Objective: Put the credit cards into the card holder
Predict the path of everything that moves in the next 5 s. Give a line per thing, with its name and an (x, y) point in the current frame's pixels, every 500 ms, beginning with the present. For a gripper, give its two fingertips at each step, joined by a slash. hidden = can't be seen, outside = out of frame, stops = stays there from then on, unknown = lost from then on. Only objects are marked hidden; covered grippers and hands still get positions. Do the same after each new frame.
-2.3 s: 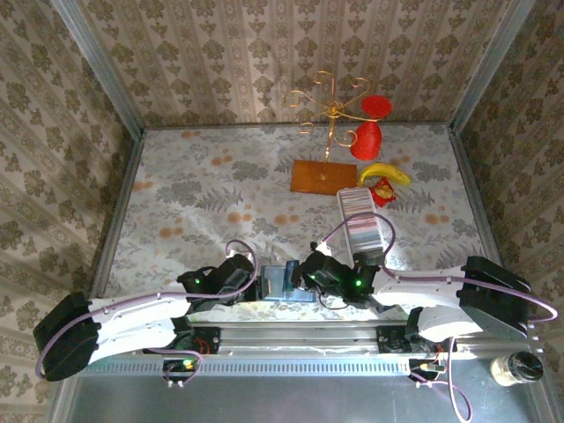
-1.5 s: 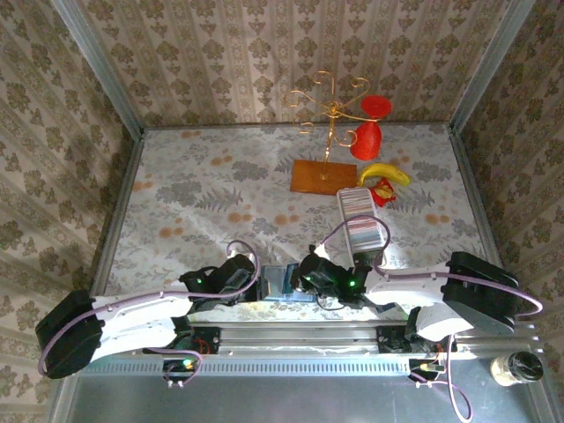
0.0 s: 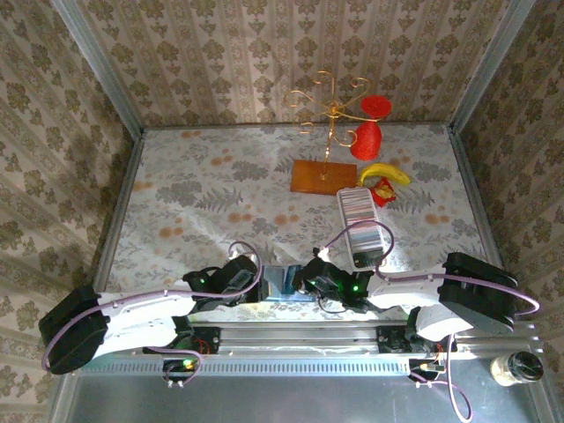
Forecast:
robot's right gripper: (296, 279)/(296, 279) (292, 279)/(292, 279) (291, 282)/(291, 282) (292, 284)/(294, 285) (285, 282)/(290, 284) (290, 284)/(298, 285) (290, 282)/(293, 282) (293, 282)/(293, 282) (292, 282)/(292, 282) (292, 284)/(292, 284) (287, 284)/(292, 285)

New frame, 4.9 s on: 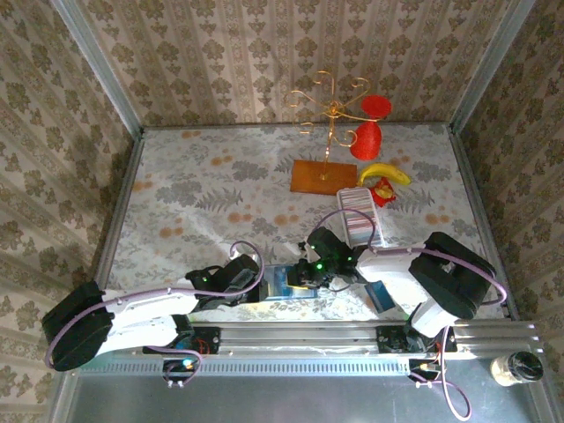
blue card holder wallet: (290, 282) (290, 282) (288, 282) (289, 282) (290, 282) (290, 282) (291, 281) (296, 280) (303, 279) (306, 279) (313, 278)
blue credit card: (283, 281) (277, 281) (275, 282) (276, 282) (279, 281) (279, 281) (279, 280) (284, 279) (292, 278) (294, 278) hidden
robot's left gripper: (260, 289)/(266, 288) (260, 289)/(266, 288) (256, 287)/(265, 286) (253, 291)/(264, 290) (260, 289)/(270, 288) (261, 288)/(273, 286) (270, 279)/(279, 276) (271, 278)/(279, 276) (279, 278)/(285, 277) (282, 276)/(289, 275) (307, 271)/(313, 270)
robot's right gripper: (288, 284)/(292, 285) (279, 284)/(284, 285) (284, 278)/(293, 278) (294, 284)/(294, 284) (294, 284)/(294, 284) (293, 284)/(293, 284) (292, 284)/(292, 284) (300, 270)/(308, 271) (324, 274)/(337, 273) (336, 273)/(336, 273) (344, 278)/(344, 278)

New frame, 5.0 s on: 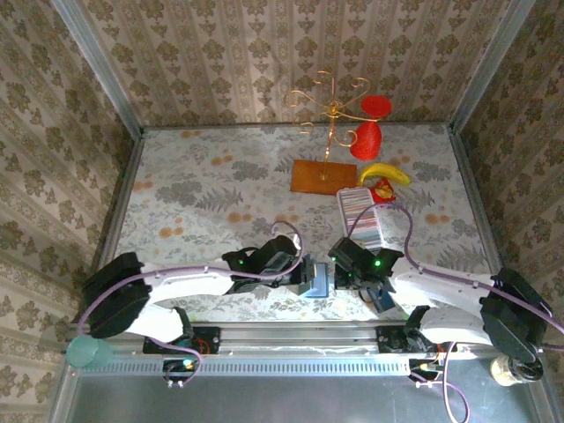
robot's left gripper: (308, 271)/(314, 270) (316, 279)/(318, 279) (308, 284)/(308, 284) (310, 284)/(310, 284) (309, 284)/(309, 284) (309, 284)/(309, 284) (292, 283)/(292, 283) (214, 229)/(243, 223) (138, 227)/(167, 208) (145, 226)/(175, 214) (166, 212)/(197, 209)
robot's right gripper: (344, 278)/(344, 278) (341, 278)/(341, 278) (334, 276)/(334, 276) (325, 275)/(325, 275) (318, 280)/(318, 280) (316, 280)/(316, 280) (312, 279)/(312, 279) (299, 229)/(320, 231) (378, 199)/(409, 201) (372, 205)/(403, 203) (376, 198)/(406, 198)

